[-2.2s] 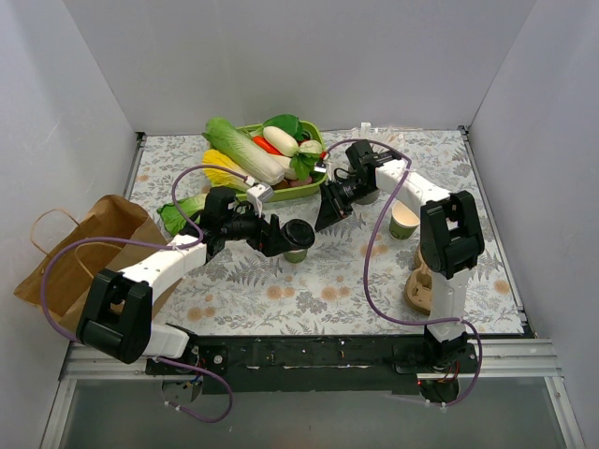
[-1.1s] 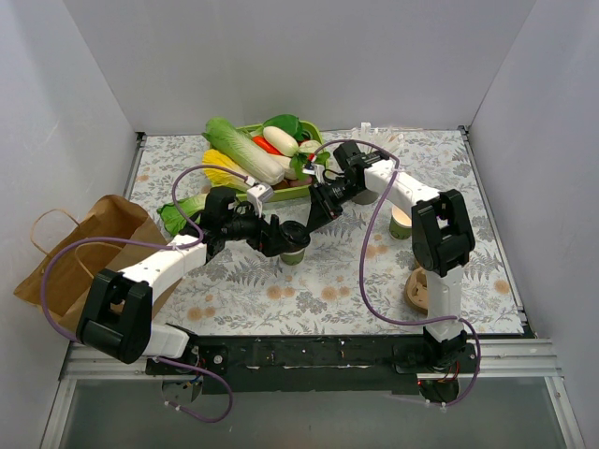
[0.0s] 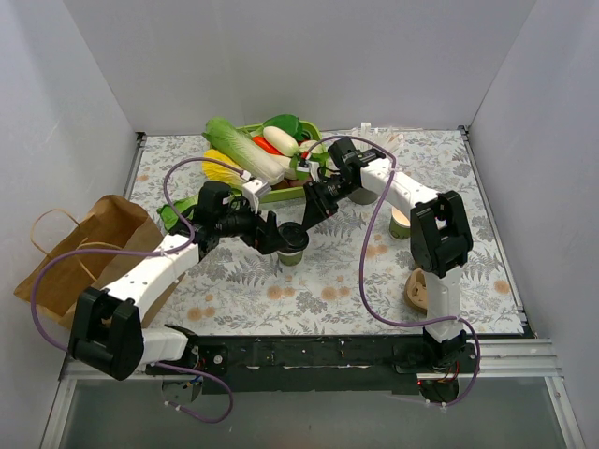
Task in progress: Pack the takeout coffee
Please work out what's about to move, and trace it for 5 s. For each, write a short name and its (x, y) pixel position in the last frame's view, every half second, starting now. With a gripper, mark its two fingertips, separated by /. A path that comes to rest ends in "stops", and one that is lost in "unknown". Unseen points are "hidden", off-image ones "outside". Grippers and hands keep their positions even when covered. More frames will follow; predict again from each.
robot's left gripper: (271, 229)/(289, 244) (268, 228)/(288, 238) (268, 233)/(289, 241) (266, 234)/(287, 242) (265, 230)/(285, 237) (274, 230)/(286, 234) (275, 225)/(284, 227) (274, 224)/(286, 226) (267, 222)/(287, 224) (261, 222)/(283, 224) (260, 225)/(281, 227)
robot's right gripper: (302, 229)/(304, 228) (300, 230)/(303, 229) (299, 229)/(302, 227) (299, 228)/(302, 226) (298, 225)/(301, 223) (298, 225)/(301, 223) (298, 225)/(301, 223) (296, 223)/(300, 221) (293, 222)/(297, 219) (289, 225)/(293, 222) (287, 218)/(293, 213)

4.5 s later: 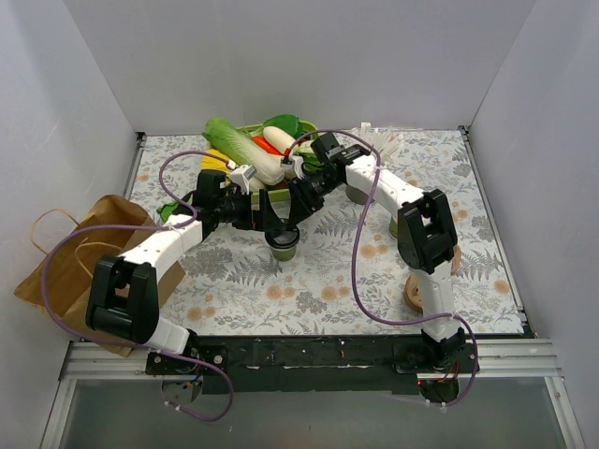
robot's left gripper: (261, 222)/(283, 224) (260, 225)/(282, 227) (262, 237)/(282, 237) (265, 237)/(282, 236) (264, 236)/(279, 231) (264, 246)/(277, 239) (267, 252)/(278, 243) (269, 247)/(278, 237) (268, 242)/(278, 229) (267, 242)/(275, 227) (267, 242)/(274, 225)
robot's right gripper: (289, 225)/(293, 222) (287, 218)/(293, 212) (291, 222)/(297, 215) (292, 228)/(296, 220) (293, 234)/(297, 228) (293, 235)/(297, 228) (294, 237)/(298, 231) (295, 229)/(300, 224) (289, 226)/(295, 226) (288, 228)/(292, 231) (289, 231)/(292, 236)

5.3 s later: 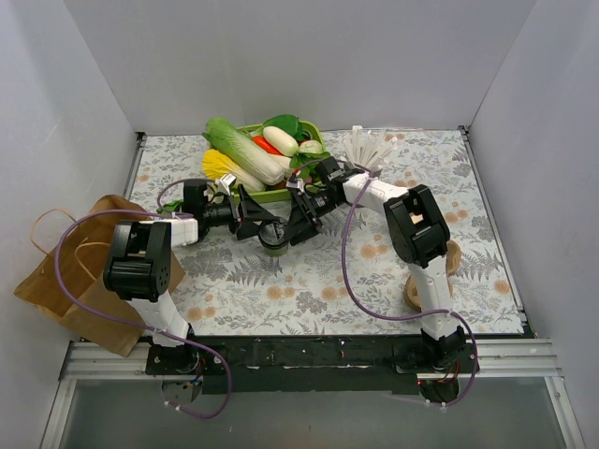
robot's right gripper: (284, 237)/(291, 243) (286, 229)/(294, 231) (283, 216)/(291, 215) (282, 223)/(289, 225) (283, 229)/(289, 233) (282, 228)/(288, 232) (284, 232)/(289, 235) stops

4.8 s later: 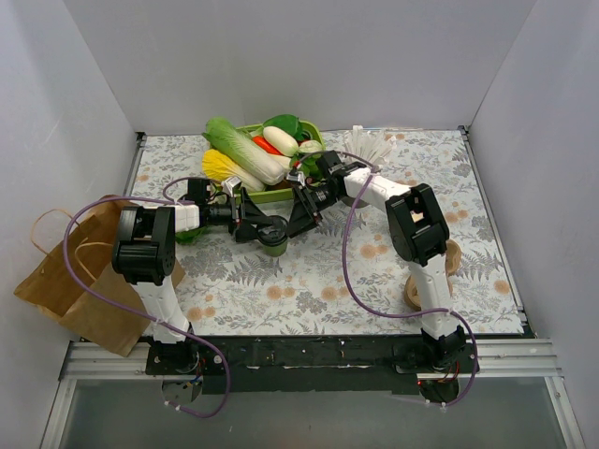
robot's left gripper: (264, 237)/(272, 223) (264, 237)/(272, 223) (263, 229)/(271, 215) (262, 229)/(270, 215) (261, 230)/(270, 217) (260, 233)/(269, 221) (261, 234)/(269, 223) (262, 234)/(269, 223) (258, 219)/(269, 211) (247, 222)/(260, 218) (235, 238)/(249, 246)
robot's right gripper: (286, 235)/(289, 237) (287, 239)/(290, 244) (282, 231)/(287, 234) (285, 226)/(290, 228) (284, 223)/(291, 225) (283, 222)/(290, 224) (283, 225)/(289, 228) (282, 225)/(289, 228) (284, 220)/(293, 216) (291, 217)/(300, 208) (298, 211)/(306, 193)

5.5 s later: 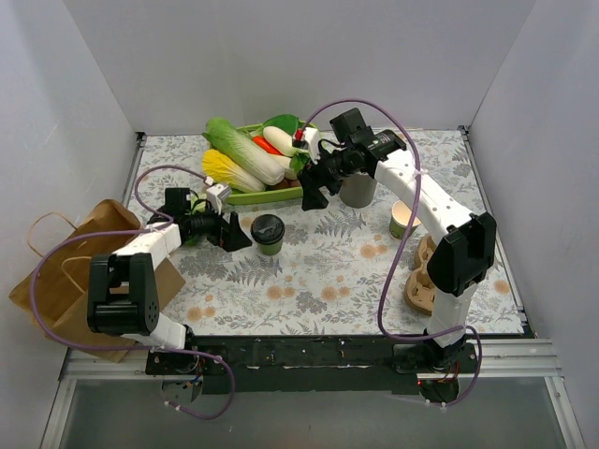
black coffee lid: (268, 228) (270, 226) (271, 225) (271, 225) (271, 225) (269, 226) (263, 227) (257, 228) (250, 227) (238, 221) (226, 213)
green paper coffee cup: (270, 240) (271, 238) (271, 238) (271, 238) (271, 238) (270, 238) (265, 239) (259, 240) (252, 238) (240, 232) (229, 224)
robot's left gripper: (235, 231)/(252, 242) (235, 194)/(255, 202) (261, 173)/(283, 182) (261, 200)/(284, 219) (267, 210)/(288, 230) (266, 211)/(287, 231) (288, 216)/(295, 247) (292, 248)/(285, 275) (278, 244)/(269, 268) (258, 232)/(251, 254) (252, 216)/(247, 238)
robot's right gripper: (303, 207)/(313, 188) (310, 200)/(322, 180) (318, 184)/(332, 166) (330, 174)/(346, 156) (335, 172)/(351, 154) (336, 173)/(353, 155) (337, 173)/(354, 155) (377, 153)/(401, 141) stops

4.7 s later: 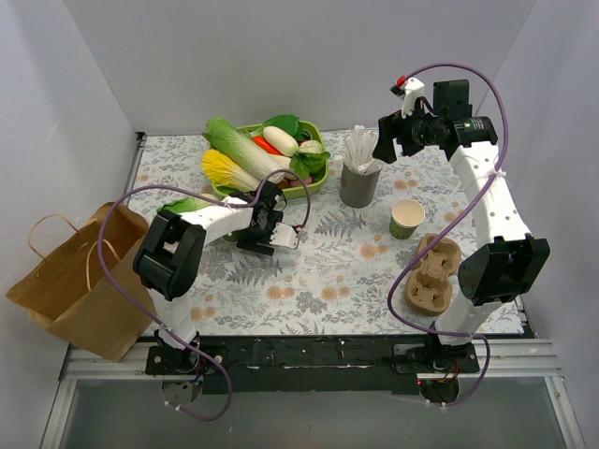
brown paper bag: (96, 282) (96, 282) (96, 282) (96, 282) (96, 282) (96, 282) (96, 282) (96, 282) (100, 279) (129, 266) (184, 252)
robot's left gripper: (252, 224)/(246, 245) (267, 226)/(261, 251) (273, 143)/(296, 176) (115, 126)/(166, 147) (98, 188)/(144, 204) (105, 106)/(156, 110) (117, 117)/(166, 117) (116, 123)/(165, 123) (117, 123)/(166, 124) (120, 119)/(169, 121) (140, 115)/(185, 120)
robot's right gripper: (374, 153)/(397, 141) (374, 156)/(397, 143) (361, 164)/(381, 149) (327, 168)/(341, 154) (323, 180)/(332, 169) (239, 206)/(233, 185) (187, 254)/(184, 234) (154, 253)/(153, 233) (151, 236)/(151, 236) (205, 230)/(205, 230) (250, 245)/(251, 241)

